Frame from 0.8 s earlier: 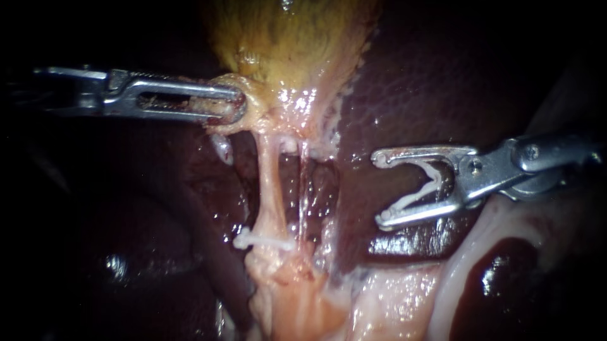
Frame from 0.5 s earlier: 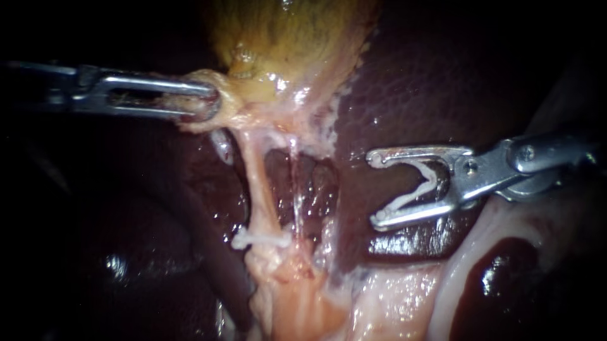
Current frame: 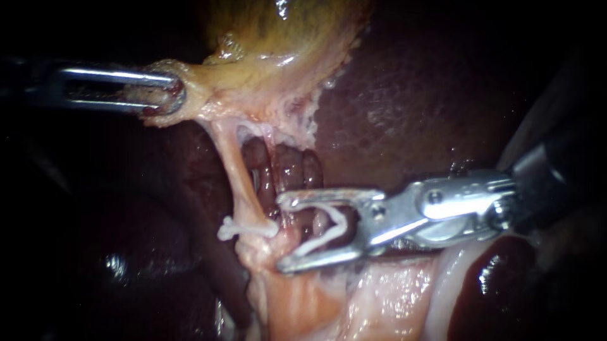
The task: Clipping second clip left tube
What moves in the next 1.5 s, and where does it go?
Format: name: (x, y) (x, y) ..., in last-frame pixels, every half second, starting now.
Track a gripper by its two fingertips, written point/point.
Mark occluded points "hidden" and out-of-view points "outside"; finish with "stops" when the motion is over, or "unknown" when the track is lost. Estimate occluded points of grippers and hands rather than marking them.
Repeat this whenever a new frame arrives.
white surgical clip: (313, 232) (271, 207) (252, 243) (249, 253)
right gripper: (279, 200)/(280, 268) (250, 176)/(239, 237) (218, 216)/(218, 279) (211, 236)/(214, 274)

